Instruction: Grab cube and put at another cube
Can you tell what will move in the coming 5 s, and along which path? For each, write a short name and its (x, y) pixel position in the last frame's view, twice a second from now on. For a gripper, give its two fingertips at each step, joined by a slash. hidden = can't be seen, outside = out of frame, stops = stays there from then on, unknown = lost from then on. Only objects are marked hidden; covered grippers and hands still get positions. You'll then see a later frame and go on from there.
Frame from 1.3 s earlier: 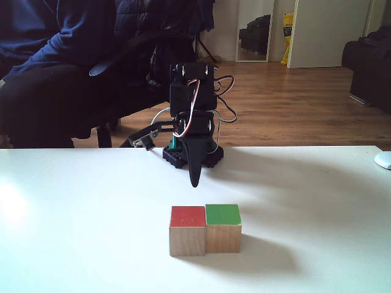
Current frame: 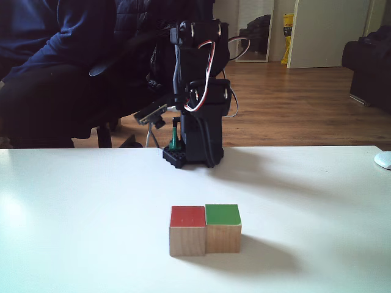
green-topped wooden cube: (223, 229) (223, 229) (223, 229) (223, 229) (220, 227) (222, 193) (202, 172) (186, 181) (184, 190) (183, 194) (181, 199)
black robot gripper: (213, 167)/(210, 165) (223, 189)/(219, 183) (226, 215)/(222, 201) (225, 238)/(221, 217) (219, 242)/(216, 223) (219, 202)/(217, 190) (198, 178)/(201, 168) (180, 189)/(189, 177) (177, 196)/(189, 180) (176, 195)/(189, 177) (174, 194)/(189, 173)

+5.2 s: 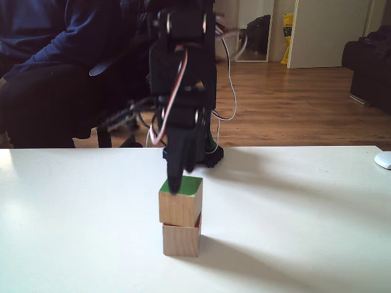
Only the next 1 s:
black robot gripper: (173, 194)/(189, 172) (182, 158)/(190, 148) (188, 130)/(191, 129)

